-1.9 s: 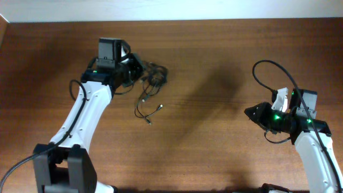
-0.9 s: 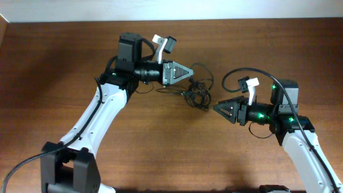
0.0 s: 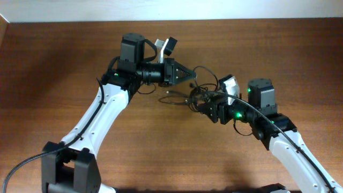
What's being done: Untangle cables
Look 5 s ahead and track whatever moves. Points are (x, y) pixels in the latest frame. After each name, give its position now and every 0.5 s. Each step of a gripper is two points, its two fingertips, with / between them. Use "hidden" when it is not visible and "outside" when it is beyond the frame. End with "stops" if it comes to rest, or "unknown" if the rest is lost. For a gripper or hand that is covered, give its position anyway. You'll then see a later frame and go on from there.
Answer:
tangled black cables: (197, 95) (200, 94) (236, 109) (218, 93) (219, 94) (219, 95) (220, 96) stops
robot's left gripper: (195, 75)/(195, 75) (174, 77)/(174, 77) (132, 93)/(136, 86) (176, 86)/(190, 88) (198, 91)/(214, 94) (209, 90)/(224, 89) (190, 87)/(200, 87) (185, 103)/(197, 105) (196, 97)/(207, 92) (206, 98)/(219, 100) (199, 97)/(213, 96)
robot's right gripper: (200, 106)/(210, 99) (215, 97)/(215, 97) (247, 97)/(248, 97) (232, 79)/(232, 79) (231, 80)/(231, 80) stops

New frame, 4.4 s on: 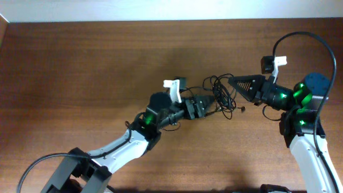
tangled black cables: (221, 96) (222, 96) (222, 96) (222, 96) (221, 96) (225, 98) (227, 99) (226, 100) (223, 100) (215, 102) (211, 105)
robot's left gripper: (200, 99)/(214, 98) (198, 101)/(212, 99) (194, 95)/(207, 92) (199, 100)/(214, 99) (191, 93)/(207, 90) (208, 101)/(222, 104) (209, 106)/(223, 109) (205, 103)/(218, 103) (207, 96)/(221, 97) (209, 89)/(222, 90) (150, 67)/(152, 64)
robot's right gripper: (230, 80)/(230, 80) (230, 80)/(230, 81) (230, 81)/(230, 81) (230, 81)/(230, 81) (229, 81)/(229, 81) (229, 82)/(229, 82) (229, 82)/(229, 82) (229, 82)/(229, 82) (229, 82)/(229, 82) (226, 84)/(226, 84) (220, 85)/(220, 85)

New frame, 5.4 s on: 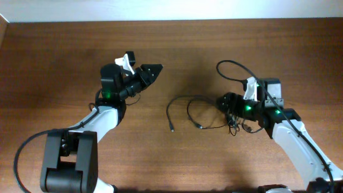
tangled black cables: (217, 111) (220, 111) (221, 111) (218, 110) (195, 92) (178, 86) (180, 88) (176, 94) (175, 72) (172, 77) (168, 81)
robot's left gripper: (157, 72)/(162, 67) (201, 108)/(213, 109) (223, 106)/(241, 115) (233, 118)/(248, 134) (201, 100)/(201, 100) (177, 83)/(177, 83) (185, 90)/(185, 90) (185, 86)/(185, 86) (138, 68)/(138, 68) (102, 63)/(102, 63) (155, 69)/(155, 69)
robot's right gripper: (217, 100)/(234, 106) (257, 69)/(287, 80) (256, 73)/(286, 84) (251, 77)/(281, 87) (250, 78)/(279, 88) (227, 80)/(244, 87) (191, 76)/(204, 78) (192, 77)/(192, 77) (257, 77)/(257, 77) (300, 88)/(303, 91) (221, 77)/(232, 85)

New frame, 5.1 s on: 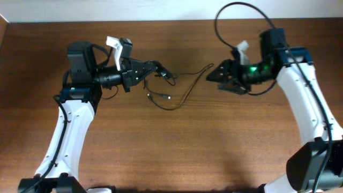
tangled black cables: (167, 81) (165, 86) (164, 87) (163, 83) (162, 82) (153, 85) (157, 86) (175, 103) (178, 109) (178, 111) (171, 106)
robot's left gripper: (155, 68)/(155, 68) (158, 72)/(158, 72) (158, 72)/(158, 72) (154, 64)/(154, 64) (154, 64)/(154, 64) (157, 70)/(157, 70) (164, 73)/(164, 73) (151, 95)/(173, 86) (161, 104)/(177, 91) (173, 122)/(177, 116) (173, 121)/(173, 121)
robot's right gripper: (208, 78)/(218, 86) (177, 71)/(186, 79) (170, 76)/(174, 81) (180, 74)/(188, 82) (169, 70)/(174, 78) (165, 64)/(167, 68) (187, 91)/(187, 91) (230, 92)/(240, 98) (229, 92)/(241, 98) (229, 93)/(242, 99) (217, 97)/(227, 101)

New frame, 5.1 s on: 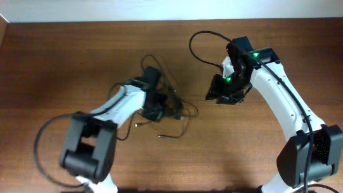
tangled black cables: (169, 105) (156, 103) (156, 101) (161, 101) (169, 102) (164, 106) (165, 106) (154, 100) (149, 100) (145, 112) (146, 118)
robot's left gripper: (167, 114)/(167, 114) (165, 99)/(165, 97) (161, 96)/(160, 94) (162, 96)/(162, 95) (150, 99)/(153, 93) (154, 95)/(160, 92) (165, 97)/(170, 95) (150, 92)/(150, 92) (147, 89)/(147, 89) (147, 103)/(147, 103) (148, 104)/(148, 104)
robot's right gripper: (206, 98)/(216, 101) (176, 92)/(186, 96) (174, 91)/(184, 98) (175, 103)/(176, 103) (191, 91)/(191, 91) (179, 92)/(179, 92) (177, 93)/(177, 93) (208, 100)/(208, 100) (180, 93)/(186, 96) (155, 100)/(164, 102) (170, 101)/(185, 103)

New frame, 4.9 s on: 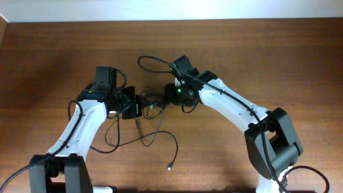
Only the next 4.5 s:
tangled black cables: (147, 118) (145, 117) (143, 117) (143, 117) (143, 118) (145, 123) (149, 125) (150, 125) (150, 124) (151, 121)
robot's left gripper: (150, 104)/(150, 104) (142, 104)/(142, 104) (147, 105)/(147, 105) (135, 96)/(135, 96) (116, 91)/(116, 91) (95, 88)/(96, 87) (135, 128)/(147, 109) (138, 136)/(144, 125) (141, 136)/(142, 133) (140, 128)/(144, 118)
robot's right gripper: (164, 99)/(177, 100) (159, 100)/(176, 102) (154, 99)/(163, 100) (191, 96)/(191, 96) (222, 88)/(223, 88) (250, 91)/(260, 95) (224, 94)/(239, 98) stops

